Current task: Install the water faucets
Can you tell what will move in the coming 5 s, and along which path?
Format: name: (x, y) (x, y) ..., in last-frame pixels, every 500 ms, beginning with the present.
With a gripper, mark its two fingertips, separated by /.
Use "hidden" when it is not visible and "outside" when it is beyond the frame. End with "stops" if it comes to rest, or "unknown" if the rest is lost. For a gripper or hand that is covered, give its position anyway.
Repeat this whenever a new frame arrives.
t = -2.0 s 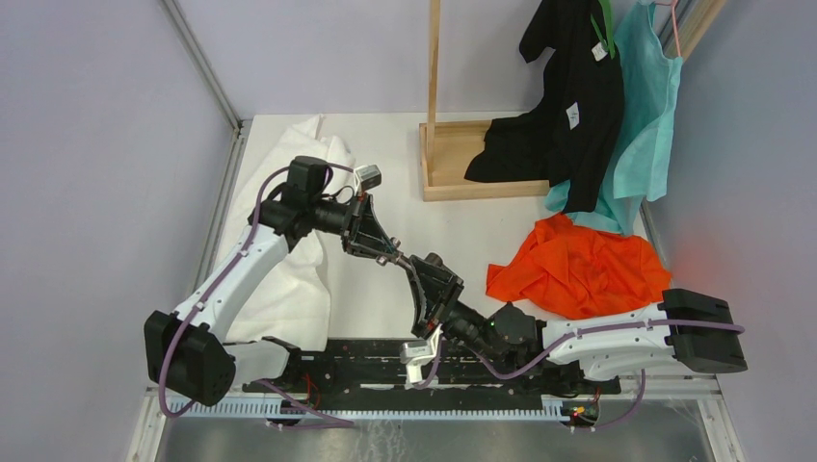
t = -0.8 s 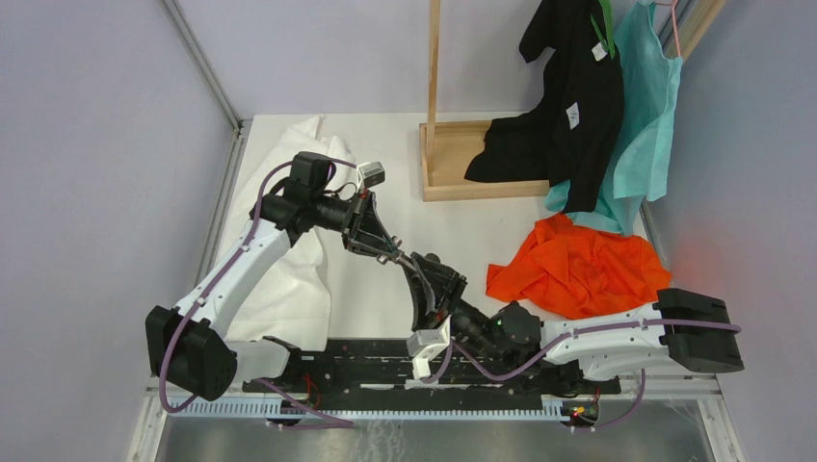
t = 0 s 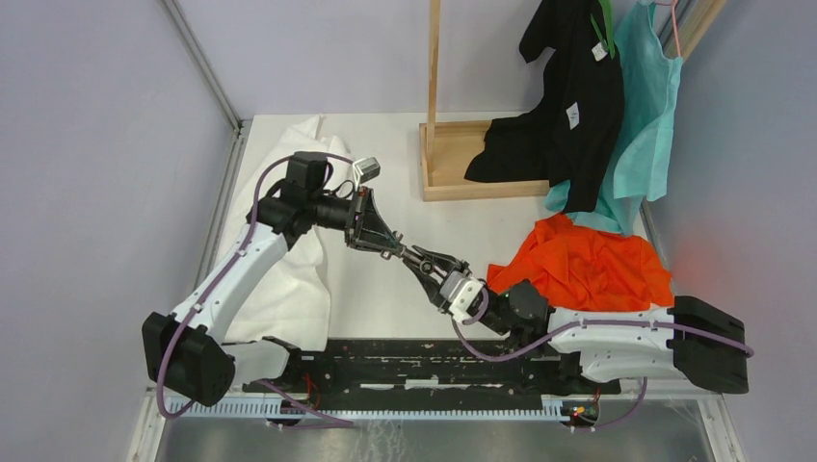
dark metal faucet with lever: (423, 264) (424, 263) (426, 262) (428, 260) (428, 253) (427, 246) (430, 257) (430, 268) stops
robot's right gripper: (403, 257)/(411, 246) (402, 262)/(407, 249) (407, 261)/(409, 250) (403, 257)/(403, 253) (401, 250)/(402, 254) (398, 235)/(399, 243) (400, 211)/(400, 231) (425, 207)/(438, 224) (462, 213)/(483, 206) (450, 264)/(469, 224) (441, 288)/(447, 243)

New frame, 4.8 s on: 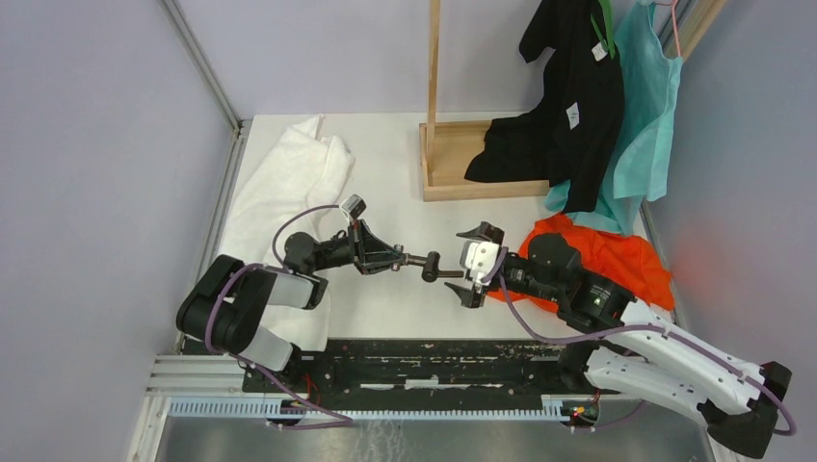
dark metal faucet with lever: (431, 267) (431, 266) (430, 267) (427, 268) (422, 265) (423, 256) (430, 249) (435, 240) (433, 227) (429, 221) (428, 223)
silver tee pipe fitting: (398, 258) (398, 258) (397, 259) (394, 259) (389, 256) (388, 252) (394, 248) (399, 239) (397, 226) (393, 219) (392, 220)
robot's left gripper: (407, 256)/(407, 255) (407, 257)/(407, 256) (406, 257)/(406, 255) (405, 259)/(404, 258) (399, 258)/(398, 257) (398, 254)/(398, 253) (405, 246)/(405, 246) (407, 242)/(407, 242) (406, 227)/(406, 226) (402, 219)/(402, 217) (401, 221)/(401, 219)
robot's right gripper: (445, 282)/(455, 236) (433, 290)/(435, 251) (421, 278)/(424, 253) (417, 280)/(424, 257) (409, 274)/(416, 261) (411, 258)/(417, 257) (421, 231)/(448, 231) (451, 214)/(480, 199) (446, 249)/(464, 203) (429, 268)/(438, 226) (413, 246)/(418, 215)

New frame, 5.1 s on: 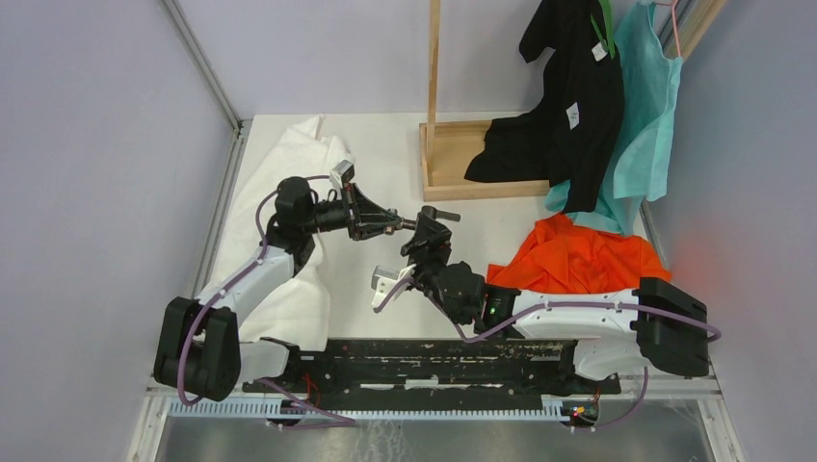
dark metal faucet with lever: (428, 223) (425, 233) (421, 248) (418, 262) (418, 251) (419, 235) (419, 228) (418, 222) (417, 223) (418, 229) (419, 232)
silver tee pipe fitting: (392, 221) (391, 228) (390, 237) (387, 245) (386, 238) (386, 227) (386, 224) (384, 222) (384, 224) (385, 229) (386, 231)
robot's left gripper: (401, 222)/(401, 220) (399, 227)/(399, 225) (400, 243)/(400, 242) (395, 245)/(395, 243) (397, 237)/(397, 235) (394, 225)/(394, 223) (394, 221)/(394, 219) (393, 222)/(393, 220) (392, 223)/(392, 221) (393, 230)/(393, 228) (393, 231)/(393, 229)
robot's right gripper: (413, 237)/(418, 213) (413, 231)/(415, 223) (412, 255)/(416, 244) (405, 254)/(408, 250) (417, 254)/(440, 238) (439, 238)/(465, 213) (408, 252)/(425, 236) (409, 240)/(417, 238) (405, 223)/(409, 233) (420, 227)/(436, 231) (445, 235)/(452, 229)

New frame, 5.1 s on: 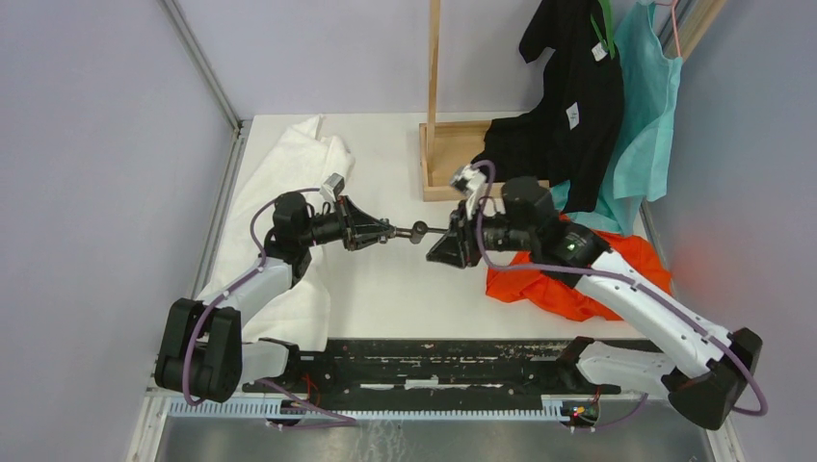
robot's right gripper: (428, 255)/(431, 251) (419, 234)/(419, 233) (417, 216)/(421, 213) (418, 231)/(439, 233) (402, 218)/(411, 232) (407, 237)/(418, 251) (450, 273)/(465, 254) (429, 225)/(430, 224) (427, 215)/(429, 214) (432, 254)/(449, 227) (418, 260)/(428, 227)

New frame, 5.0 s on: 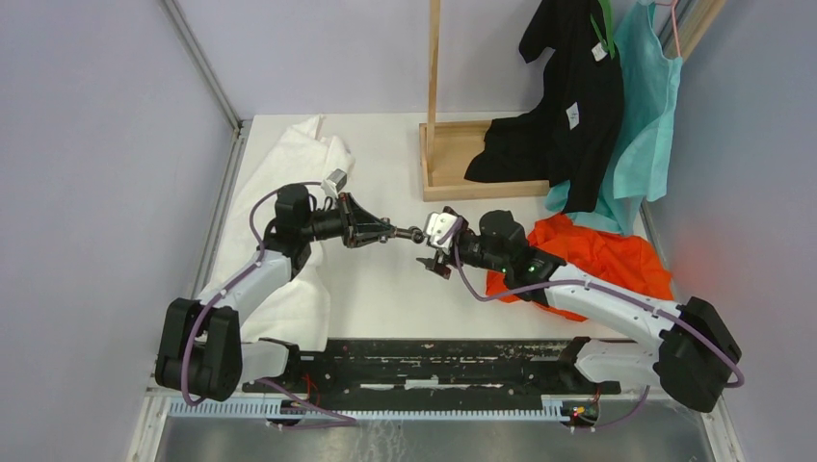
dark metal faucet with lever: (416, 235) (416, 238) (416, 238) (416, 244) (418, 240) (419, 237) (418, 236) (418, 235) (417, 241) (416, 256) (415, 252)
robot's right gripper: (417, 258)/(427, 226) (408, 244)/(412, 232) (406, 244)/(410, 239) (399, 237)/(407, 247) (426, 236)/(454, 235) (439, 265)/(461, 224) (422, 264)/(427, 229) (416, 235)/(417, 226) (413, 251)/(415, 238) (406, 262)/(410, 253) (396, 260)/(409, 253)

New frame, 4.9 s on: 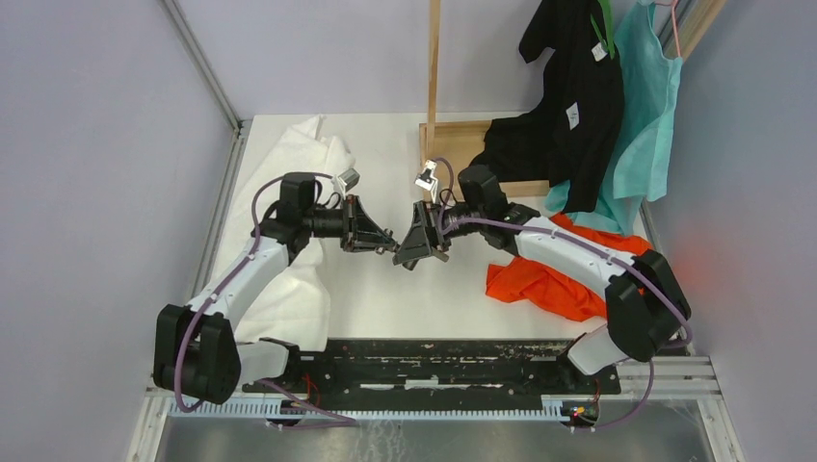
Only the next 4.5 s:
dark metal faucet with lever: (415, 254) (417, 239) (420, 227) (420, 227) (420, 229) (420, 236) (419, 242) (419, 247) stops
silver tee pipe fitting: (386, 241) (386, 232) (387, 223) (386, 223) (386, 225) (385, 230) (385, 234) (384, 237) (381, 231) (388, 233)
robot's left gripper: (392, 242)/(393, 241) (393, 231)/(394, 230) (393, 223)/(394, 222) (394, 224)/(394, 222) (393, 224)/(394, 222) (393, 235)/(393, 233) stops
robot's right gripper: (394, 260)/(405, 256) (444, 238)/(473, 212) (431, 273)/(449, 234) (410, 271)/(427, 231) (409, 264)/(426, 226) (415, 279)/(427, 240) (407, 275)/(419, 236) (407, 257)/(412, 244) (401, 254)/(406, 247) (399, 240)/(405, 243)

